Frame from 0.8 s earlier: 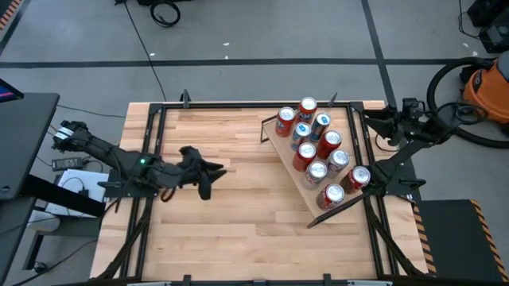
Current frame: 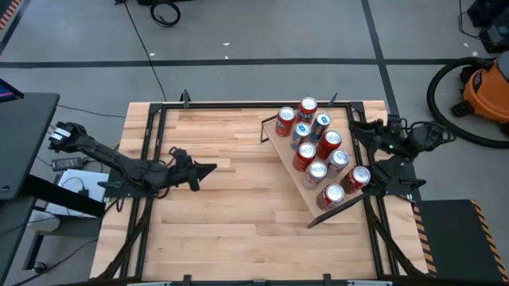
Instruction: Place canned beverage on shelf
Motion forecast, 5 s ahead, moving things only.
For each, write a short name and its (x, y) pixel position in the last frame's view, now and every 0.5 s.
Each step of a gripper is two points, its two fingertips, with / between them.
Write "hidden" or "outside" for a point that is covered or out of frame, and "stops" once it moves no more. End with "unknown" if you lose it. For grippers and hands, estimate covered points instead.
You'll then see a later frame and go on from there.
robot's left gripper: (218, 166)/(218, 166) (212, 171)/(212, 171) (211, 171)/(211, 171) (211, 171)/(211, 171) (212, 176)/(212, 176) (212, 176)/(212, 176) (212, 176)/(212, 176) (203, 166)/(203, 166) (207, 179)/(207, 179) (201, 176)/(201, 176) (198, 167)/(198, 167)
robot's right gripper: (349, 127)/(351, 122) (354, 118)/(358, 116) (359, 117)/(359, 117) (351, 126)/(351, 126) (351, 127)/(351, 127) (335, 153)/(336, 153) stops

